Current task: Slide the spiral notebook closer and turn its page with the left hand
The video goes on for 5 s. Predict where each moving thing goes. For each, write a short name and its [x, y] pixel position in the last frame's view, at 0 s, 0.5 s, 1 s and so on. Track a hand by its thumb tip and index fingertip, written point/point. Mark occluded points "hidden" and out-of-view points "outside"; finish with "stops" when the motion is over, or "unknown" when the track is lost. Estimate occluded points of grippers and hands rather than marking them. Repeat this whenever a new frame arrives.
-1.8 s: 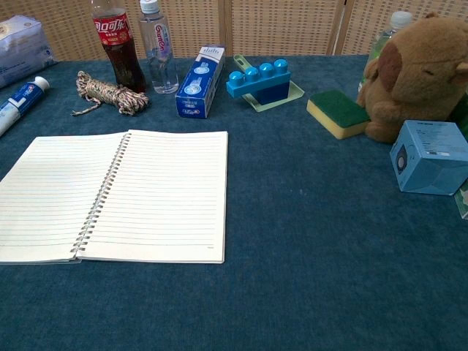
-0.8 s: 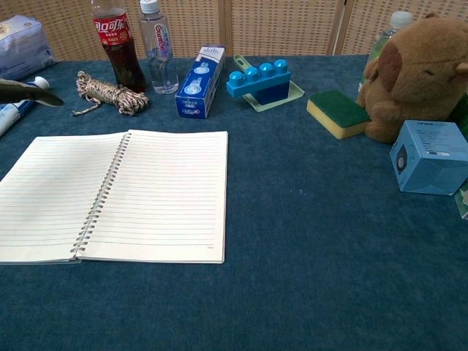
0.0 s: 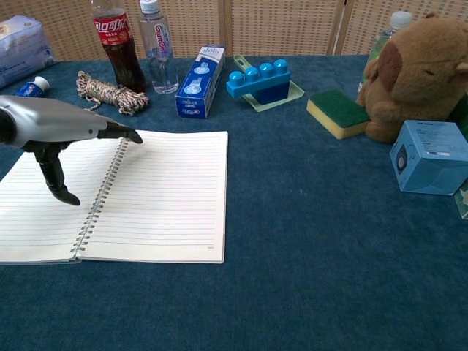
white spiral notebook: [108, 197] [108, 197] [108, 197] [107, 198] [93, 202] [65, 217] [37, 235] [19, 249] [8, 258] [6, 261] [6, 261]
five-fingered robot hand: [79, 203]/[142, 142] [51, 220]/[120, 158] [51, 220]/[121, 157] [69, 218]/[136, 156] [57, 227]/[127, 166] [16, 242]/[96, 179] [0, 263]/[63, 197] [0, 280]/[41, 213] [0, 292]/[28, 226] [0, 297]/[19, 231] [0, 298]/[2, 231]

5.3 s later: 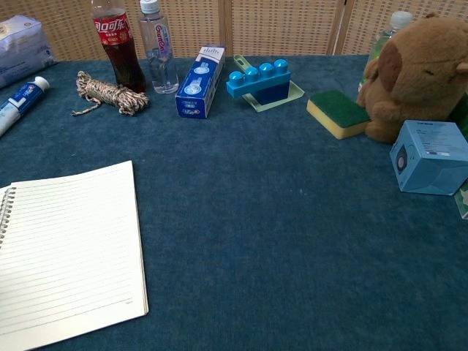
white spiral notebook: [6, 261] [6, 261] [6, 261] [6, 261] [8, 260] [14, 255] [19, 252] [23, 245] [15, 244] [16, 244] [57, 230]

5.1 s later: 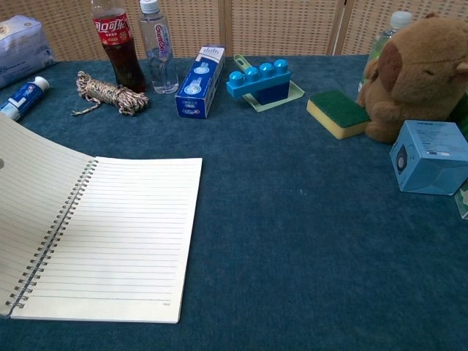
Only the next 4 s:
white spiral notebook: [67, 227] [87, 216] [100, 217] [112, 221] [116, 223] [118, 223] [121, 226] [125, 234] [125, 234]
five-fingered robot hand: outside [0, 201]/[7, 182] [22, 201]/[68, 186] [50, 196]/[134, 180] [84, 163]/[162, 130] [108, 165]/[182, 120] [127, 177]/[199, 124] [124, 191]/[193, 133] [72, 182]/[134, 99]

